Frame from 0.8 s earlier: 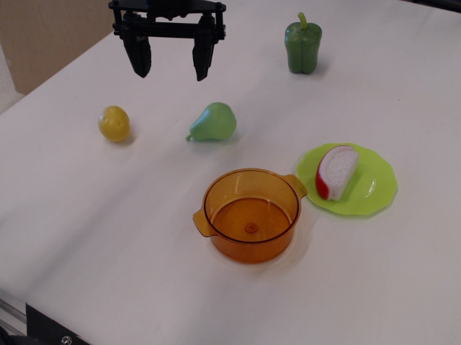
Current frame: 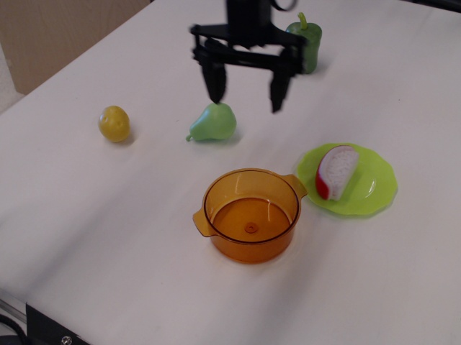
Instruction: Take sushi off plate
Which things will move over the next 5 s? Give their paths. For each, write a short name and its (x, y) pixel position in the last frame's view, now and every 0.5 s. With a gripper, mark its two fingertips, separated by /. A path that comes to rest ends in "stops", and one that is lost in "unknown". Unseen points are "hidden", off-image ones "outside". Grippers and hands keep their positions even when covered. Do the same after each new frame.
red and white sushi: (336, 172) (336, 172) (336, 172) (336, 172) (336, 172) (340, 162) (312, 121) (230, 116) (188, 152) (175, 175) (174, 184)
black robot gripper: (216, 103)/(275, 112) (272, 122)/(330, 135) (300, 137)/(357, 153) (302, 156)/(357, 175) (299, 170)/(351, 190) (314, 166)/(353, 181) (288, 128)/(327, 140) (205, 126)/(247, 133) (167, 161)/(206, 168) (154, 183)/(193, 191) (146, 192)/(193, 200)

